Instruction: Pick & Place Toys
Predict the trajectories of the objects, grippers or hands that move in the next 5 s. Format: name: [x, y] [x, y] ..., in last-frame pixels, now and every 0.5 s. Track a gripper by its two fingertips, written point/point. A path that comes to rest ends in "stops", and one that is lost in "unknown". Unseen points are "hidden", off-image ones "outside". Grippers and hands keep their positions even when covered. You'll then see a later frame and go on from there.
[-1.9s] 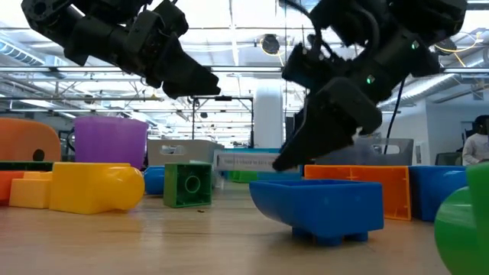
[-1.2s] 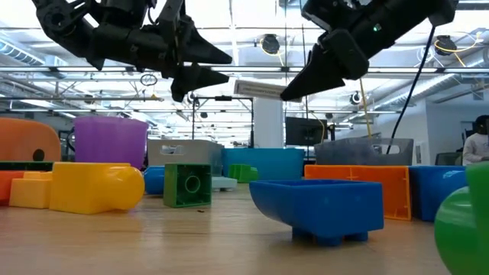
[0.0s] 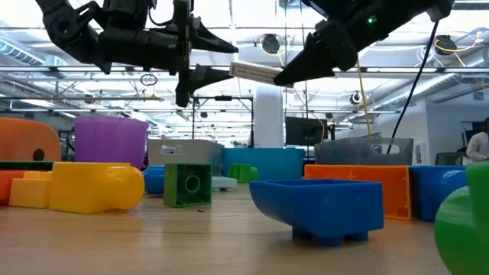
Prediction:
flat white labeled box: [261, 74] [260, 73] [255, 58] [253, 57] [255, 57] [258, 56] [250, 83] [246, 114] [244, 134] [242, 142] [241, 152]
robot's left gripper: [235, 74]/[239, 50] [245, 65]/[249, 41] [245, 66]/[250, 43] [246, 60]/[249, 48] [248, 54]/[248, 45] [253, 52]/[254, 45] [241, 69]/[244, 67] [243, 113]/[247, 112] [245, 138]/[249, 137] [241, 141]/[245, 140] [238, 141]/[249, 139]
robot's right gripper: [274, 81]/[279, 75] [272, 79]/[278, 73] [265, 63]/[274, 55] [263, 61]/[272, 52] [265, 54]/[273, 43] [292, 53]/[297, 47] [309, 82]/[311, 95] [315, 48]/[307, 78] [316, 56]/[308, 84] [313, 63]/[309, 88] [314, 67]/[310, 91]

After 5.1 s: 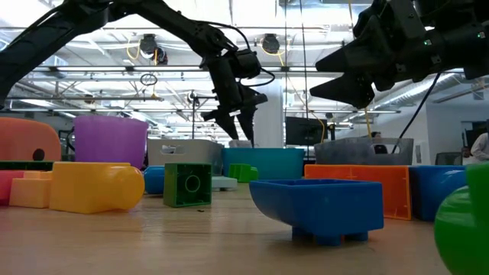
flat dark green block: [23, 170] [23, 170] [23, 170] [23, 170] [23, 170] [23, 170] [23, 170] [23, 170] [23, 170] [23, 170] [37, 169]
robot's left gripper: [237, 141]/[249, 139] [237, 91]/[247, 87] [255, 59]/[259, 50] [294, 68]/[292, 50] [231, 23]/[227, 8] [138, 81]/[132, 74] [123, 131]/[114, 128] [100, 116]/[77, 98] [47, 160]/[7, 158] [44, 174]/[8, 176] [45, 173]/[24, 174]
robot's right gripper: [314, 67]/[310, 91] [314, 68]/[310, 92] [315, 71]/[310, 93] [315, 69]/[308, 84] [303, 68]/[302, 82] [304, 64]/[300, 81] [312, 70]/[306, 94] [325, 58]/[314, 85] [325, 59]/[314, 86] stops

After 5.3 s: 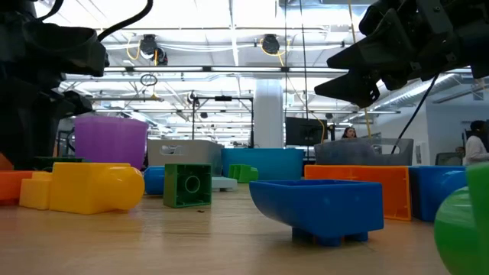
flat dark green block: [47, 168] [84, 132] [152, 113] [221, 95] [226, 106] [194, 132] [181, 147] [179, 152] hidden hidden hidden
robot's left gripper: [40, 173]/[26, 173] [80, 125]/[70, 125] [203, 73]/[200, 71] [241, 77]/[242, 76] [213, 110]/[216, 111] [184, 128]/[187, 129] [181, 151]/[183, 152] [182, 152]/[185, 155] [185, 137]/[190, 140] [199, 91]/[203, 90] [230, 59]/[231, 46]
robot's right gripper: [326, 63]/[315, 89] [326, 62]/[315, 89] [322, 49]/[311, 76] [321, 47]/[311, 73] [321, 47]/[311, 74] [321, 47]/[311, 74] [322, 49]/[311, 75] [322, 52]/[312, 77] [322, 52]/[312, 77] [322, 52]/[311, 76] [314, 48]/[306, 69]

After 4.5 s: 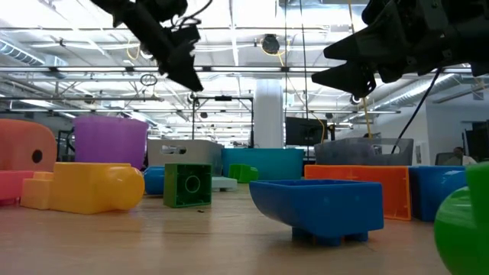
blue single-stud block: [443, 193] [443, 193] [443, 193] [443, 193] [443, 193] [443, 193] [443, 193] [440, 190] [441, 189] [394, 125] [332, 68]
robot's left gripper: [199, 91]/[203, 90] [230, 59]/[231, 46] [231, 49]/[227, 34] [230, 36]/[222, 23] [226, 46]/[216, 33] [221, 53]/[210, 38] [214, 60]/[200, 43] [217, 106]/[204, 95] [228, 100]/[215, 88] [245, 65]/[239, 44] [270, 58]/[275, 33]
robot's right gripper: [322, 52]/[311, 76] [314, 48]/[306, 69] [306, 57]/[300, 75] [292, 31]/[284, 54] [328, 26]/[309, 60] [388, 90]/[324, 117] [460, 155]/[389, 157] [476, 207]/[413, 189] [456, 217]/[417, 201] [390, 148]/[364, 146] [308, 67]/[302, 60]

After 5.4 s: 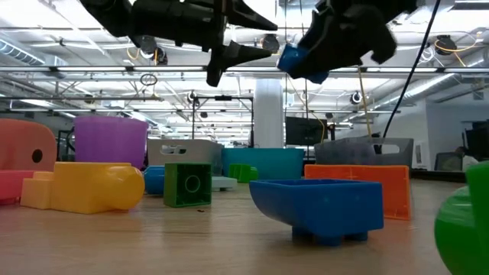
blue single-stud block: [303, 63] [283, 56] [280, 58] [274, 48] [274, 46] [272, 47] [232, 69] [197, 91] [187, 120] [181, 138] [177, 150]
robot's left gripper: [271, 53]/[277, 29] [269, 58]/[275, 36] [271, 49]/[277, 26] [270, 53]/[276, 30] [270, 55]/[275, 38] [267, 56]/[272, 43] [238, 55]/[242, 47] [190, 99]/[195, 98] [183, 131]/[185, 132] [179, 140]/[180, 141] [188, 138]/[191, 138]
robot's right gripper: [288, 75]/[286, 64] [268, 66]/[270, 55] [265, 66]/[268, 55] [257, 51]/[262, 40] [258, 50]/[264, 38] [259, 49]/[266, 34] [288, 32]/[294, 16] [320, 41]/[327, 36] [324, 81]/[329, 76] [321, 82]/[327, 76] [321, 82]/[325, 78]

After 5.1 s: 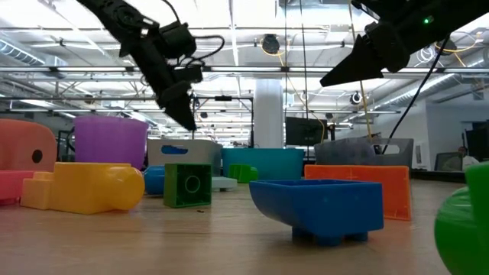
light green block: [243, 173] [243, 173] [243, 173] [243, 173] [243, 173] [243, 173] [243, 173] [243, 173] [231, 142] [217, 125] [202, 157]
dark green square block: [187, 185] [187, 185] [187, 185] [187, 185] [187, 185] [187, 185] [187, 185] [187, 185] [187, 185] [184, 186] [173, 189]
blue single-stud block: [170, 181] [170, 181] [170, 181] [170, 181] [170, 181] [170, 181] [170, 181] [170, 181] [170, 181] [177, 181] [205, 183]
robot's left gripper: [192, 130]/[196, 130] [228, 83]/[230, 75] [231, 81]/[228, 65] [213, 39]/[198, 13] [210, 43]/[196, 19] [199, 41]/[188, 21] [186, 13]/outside [186, 13]/outside [186, 15]/outside [203, 46]/[202, 33] [218, 52]/[215, 38]
robot's right gripper: [321, 82]/[325, 78] [328, 81]/[329, 75] [335, 81]/[328, 80] [334, 58]/[325, 80] [259, 90]/[268, 103] [224, 133]/[245, 138] [230, 166]/[250, 168] [237, 171]/[252, 172] [236, 172]/[247, 172] [223, 106]/[230, 110] [233, 101]/[233, 101]

